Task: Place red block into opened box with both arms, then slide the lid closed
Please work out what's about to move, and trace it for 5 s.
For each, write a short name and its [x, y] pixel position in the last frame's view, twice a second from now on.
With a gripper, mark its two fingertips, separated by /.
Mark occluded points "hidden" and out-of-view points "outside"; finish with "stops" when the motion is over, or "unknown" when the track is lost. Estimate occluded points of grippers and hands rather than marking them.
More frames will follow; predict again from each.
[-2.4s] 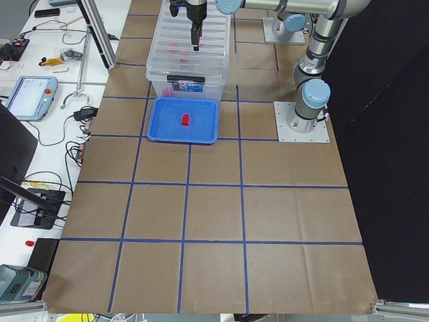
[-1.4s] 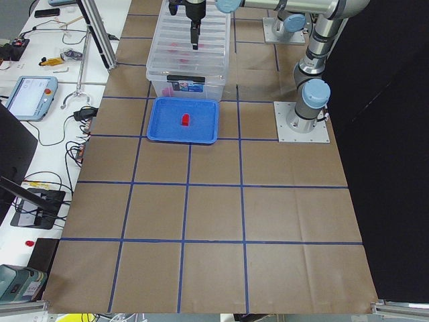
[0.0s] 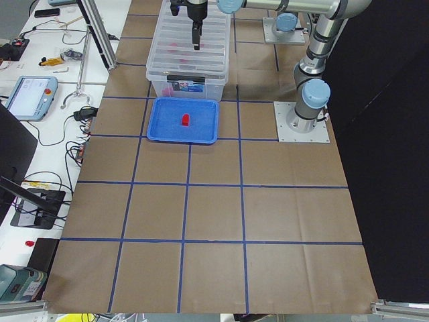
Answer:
clear ribbed box lid: [191, 35] [191, 34] [191, 32] [192, 27] [193, 23] [194, 19] [194, 15] stops
robot's left gripper: [197, 49]/[199, 36] [198, 49]/[199, 36] [198, 49]/[199, 36] [197, 49]/[201, 36] [193, 52]/[202, 40] [188, 59]/[203, 49] [186, 77]/[202, 67] [184, 91]/[202, 84] [183, 106]/[201, 104] [178, 116]/[196, 116] [178, 122]/[195, 122]
robot's right gripper: [199, 6]/outside [201, 7]/outside [200, 5]/outside [200, 1]/outside outside outside outside outside outside outside outside

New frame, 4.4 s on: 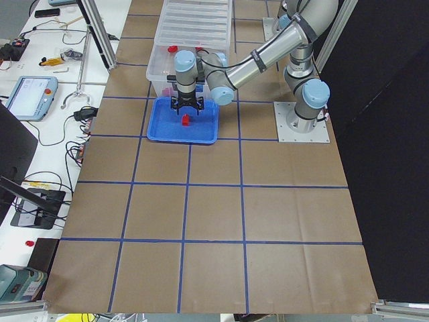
red block: [186, 119] [186, 119] [186, 109] [187, 93] [188, 76] [189, 75] [190, 74] hidden hidden hidden hidden
robot's left gripper: [179, 114]/[197, 114] [178, 121]/[195, 121] [179, 121]/[193, 122] [180, 107]/[187, 108] [184, 79]/[191, 79] [184, 65]/[191, 65] [185, 73]/[191, 73] [188, 84]/[194, 84] [185, 84]/[197, 83] [183, 71]/[200, 69] [185, 55]/[202, 51]

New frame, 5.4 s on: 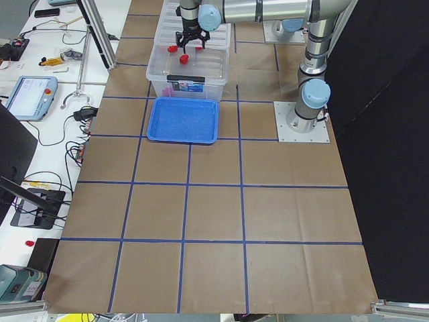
clear ribbed box lid: [194, 15] [194, 15] [194, 15] [194, 15] [194, 15] [194, 15] [194, 19] [193, 23] [193, 26] [192, 30] [191, 33]
robot's left gripper: [184, 48]/[200, 41] [185, 47]/[197, 38] [189, 49]/[195, 37] [191, 50]/[195, 37] stops
robot's right gripper: outside outside outside outside outside outside outside outside outside outside [202, 1]/outside

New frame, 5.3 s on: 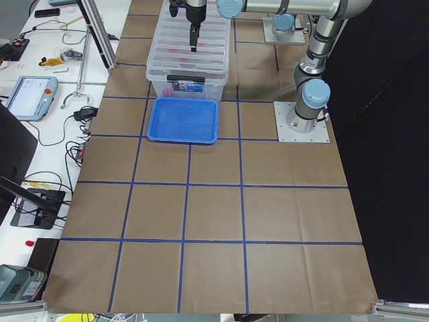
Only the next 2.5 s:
robot's right gripper: [201, 2]/outside [201, 5]/outside outside outside stops

